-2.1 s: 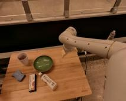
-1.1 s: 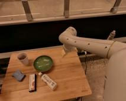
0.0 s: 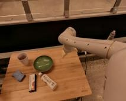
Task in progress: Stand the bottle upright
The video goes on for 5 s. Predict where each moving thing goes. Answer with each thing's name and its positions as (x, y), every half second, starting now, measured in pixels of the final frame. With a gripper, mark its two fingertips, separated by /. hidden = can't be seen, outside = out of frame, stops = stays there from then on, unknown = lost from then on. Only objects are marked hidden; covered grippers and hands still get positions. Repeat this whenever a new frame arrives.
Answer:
robot's right gripper: (63, 57)/(74, 51) (53, 61)/(63, 53) (49, 62)/(59, 54) (54, 68)/(64, 61) (50, 74)/(60, 66) (43, 76)/(53, 67) (42, 76)/(52, 67) (39, 79)/(49, 70) (39, 80)/(49, 71) (39, 80)/(48, 70) (37, 80)/(46, 70)

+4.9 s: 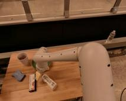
white plastic bottle: (48, 81) (48, 81) (48, 81) (48, 81) (48, 81) (48, 81) (49, 81) (49, 79) (51, 76) (54, 72) (54, 69)
robot's right gripper: (37, 80)/(46, 70) (35, 81)/(43, 70) (35, 82)/(44, 72) (38, 82)/(47, 72) (37, 82)/(46, 72) (39, 81)/(44, 75) (41, 78)/(42, 77) (41, 74)/(42, 73) (44, 69)/(44, 68) (48, 64)/(49, 64) (49, 61)/(50, 60)

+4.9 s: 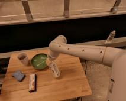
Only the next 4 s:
white plastic bottle: (54, 69) (54, 68) (54, 67) (53, 67) (52, 66) (52, 66) (52, 64) (50, 64) (50, 64)
robot's right gripper: (49, 61)/(50, 61) (50, 60)/(51, 59) (51, 60)/(51, 59) (50, 59)/(51, 59) (50, 60)/(51, 59) (48, 62)/(52, 57) (46, 64)/(55, 55) stops

